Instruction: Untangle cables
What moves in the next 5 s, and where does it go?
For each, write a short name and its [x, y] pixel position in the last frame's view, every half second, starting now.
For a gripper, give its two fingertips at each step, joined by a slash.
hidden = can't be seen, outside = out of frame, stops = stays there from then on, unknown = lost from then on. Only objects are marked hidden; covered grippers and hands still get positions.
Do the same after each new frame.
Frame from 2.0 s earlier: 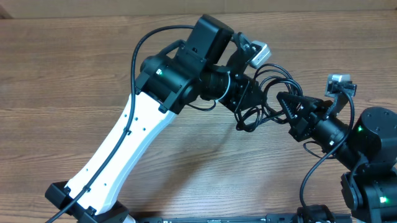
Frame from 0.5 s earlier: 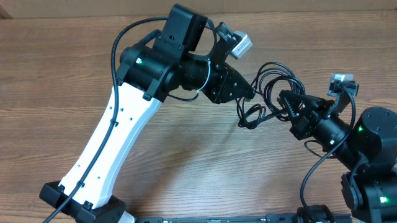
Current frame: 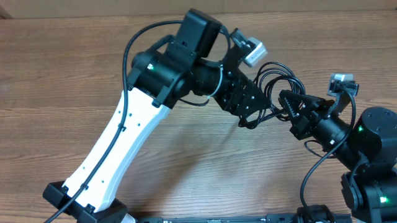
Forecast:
tangled black cables: [270, 97] [268, 99] [267, 99] [266, 98] [265, 101] [264, 104] [265, 103] [267, 100] [268, 96] [266, 98] [264, 99]
robot's left gripper: [257, 92]/[270, 104] [261, 93]/[268, 99] [253, 85]/[265, 93] [262, 87]/[262, 88] [259, 94]/[259, 95] [253, 85]/[253, 85] [222, 60]/[224, 62] [224, 72]/[228, 76] [229, 81]/[239, 91] [239, 80]/[252, 94] [240, 80]/[253, 93]
robot's right gripper: [283, 93]/[283, 93] [281, 95]/[281, 95] [279, 92]/[280, 92] [278, 93]/[278, 93] [278, 98]/[278, 98] [278, 101]/[278, 101] [281, 101]/[281, 101] [282, 100]/[282, 100] [282, 94]/[282, 94] [279, 96]/[279, 96] [276, 98]/[276, 98]

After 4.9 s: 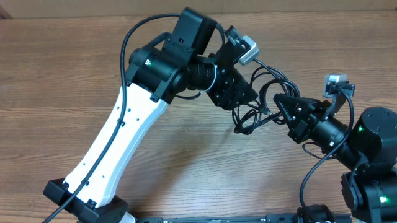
tangled black cables: [265, 99] [261, 100] [259, 101] [259, 102] [262, 103] [260, 105] [256, 107] [251, 112] [244, 110] [238, 107] [244, 111]
robot's left gripper: [242, 81]/[256, 96] [224, 72]/[240, 81] [203, 65]/[222, 73] [184, 65]/[205, 74] [229, 86]/[238, 96] [254, 87]/[260, 112] [260, 91]/[263, 117] [263, 105]/[263, 105] [255, 98]/[255, 98] [244, 89]/[244, 89] [254, 98]/[254, 98]
robot's right gripper: [277, 97]/[277, 97] [274, 99]/[274, 99] [274, 99]/[274, 99] [274, 99]/[274, 99] [277, 102]/[277, 102] [273, 102]/[273, 102] [268, 105]/[268, 104] [264, 108]/[264, 108] [261, 112]/[278, 106] [264, 112]/[280, 107] [268, 112]/[275, 109]

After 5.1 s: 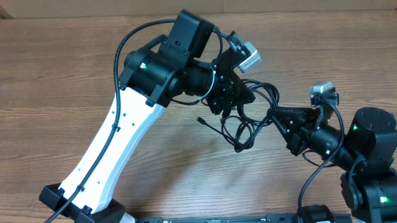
tangled black cables: [246, 113] [244, 115] [243, 102] [240, 101] [250, 104] [257, 109] [260, 114] [258, 113] [240, 104] [249, 112] [247, 115]
robot's left gripper: [254, 99]/[254, 99] [246, 91]/[246, 92] [230, 79]/[230, 79] [230, 79]/[230, 79] [249, 88]/[249, 89] [255, 94]/[255, 94] [263, 103]/[263, 103] [254, 95]/[255, 95] [246, 88]/[246, 88] [254, 101]/[254, 101] [255, 102]/[255, 102]
robot's right gripper: [270, 111]/[272, 110] [271, 112]/[271, 112] [270, 115]/[270, 115] [263, 120]/[277, 113] [262, 120]/[278, 112] [263, 120]/[277, 113] [266, 118]/[274, 114] [269, 117]/[272, 116] [270, 117]/[270, 117] [262, 121]/[278, 113] [271, 116]/[271, 116]

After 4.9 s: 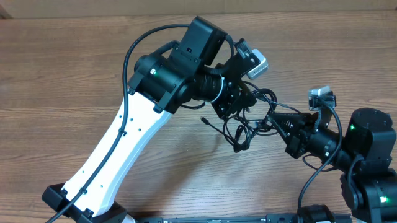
tangled black cables: [249, 116] [239, 110] [230, 105] [235, 113] [246, 123] [241, 117] [235, 113] [233, 118] [232, 122] [240, 128] [242, 127]
robot's left gripper: [255, 102]/[255, 103] [235, 87]/[235, 87] [229, 84]/[229, 84] [239, 94]/[239, 95] [251, 106]/[251, 106] [238, 90]/[239, 90] [216, 77]/[216, 77] [220, 81]/[221, 81] [236, 106]/[236, 107] [242, 111]/[243, 112] [248, 107]/[248, 107]
robot's right gripper: [271, 116]/[271, 116] [271, 117]/[271, 117] [267, 120]/[274, 117] [259, 124]/[281, 114] [266, 121]/[275, 116] [270, 118]/[270, 118] [270, 119]/[270, 119] [261, 123]/[280, 115] [262, 123]/[285, 111] [260, 130]/[273, 115] [264, 129]/[264, 129]

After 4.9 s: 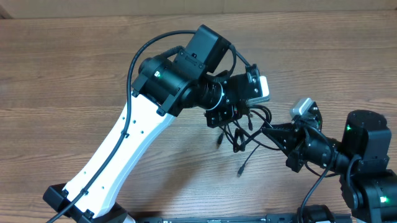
tangled black cables: [245, 131] [230, 111] [244, 103] [257, 98] [266, 109] [267, 115] [267, 117] [268, 120] [262, 123] [259, 125] [252, 131]
robot's left gripper: [248, 111]/[248, 112] [221, 83]/[221, 83] [222, 75]/[223, 75] [255, 70]/[256, 70] [271, 85]/[271, 85] [276, 90]/[276, 90] [235, 73]/[263, 92] [240, 96]/[253, 118] [240, 105]/[247, 130] [241, 113]/[245, 139] [247, 114]/[247, 144]
robot's right gripper: [264, 129]/[264, 129] [286, 118]/[286, 118] [276, 120]/[307, 121] [264, 134]/[291, 127] [265, 132]/[290, 125] [282, 125]/[283, 125] [282, 125]/[282, 125] [279, 127]/[279, 127] [275, 130]/[275, 130] [271, 132]/[271, 132] [265, 128]/[265, 128]

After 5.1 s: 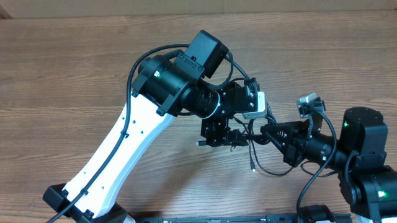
tangled black cables: [250, 132] [245, 137] [242, 141] [241, 141] [239, 141] [241, 142] [247, 145] [251, 145] [255, 143] [261, 138] [264, 135]
robot's left gripper: [247, 113]/[247, 144] [249, 111]/[249, 143] [249, 126]/[249, 127] [247, 128]/[247, 128] [237, 125]/[237, 125] [241, 128]/[241, 128] [250, 132]/[250, 132] [254, 133]/[254, 133] [253, 136]/[253, 137] [259, 149]/[259, 149] [258, 152]/[258, 153]
robot's right gripper: [263, 129]/[264, 129] [256, 131]/[256, 131] [255, 132]/[255, 131] [252, 133]/[270, 118] [257, 124]/[279, 111] [260, 120]/[285, 108] [260, 119]/[285, 107] [261, 110]/[286, 95] [264, 101]/[293, 85] [281, 90]/[316, 82] [298, 86]/[338, 87]

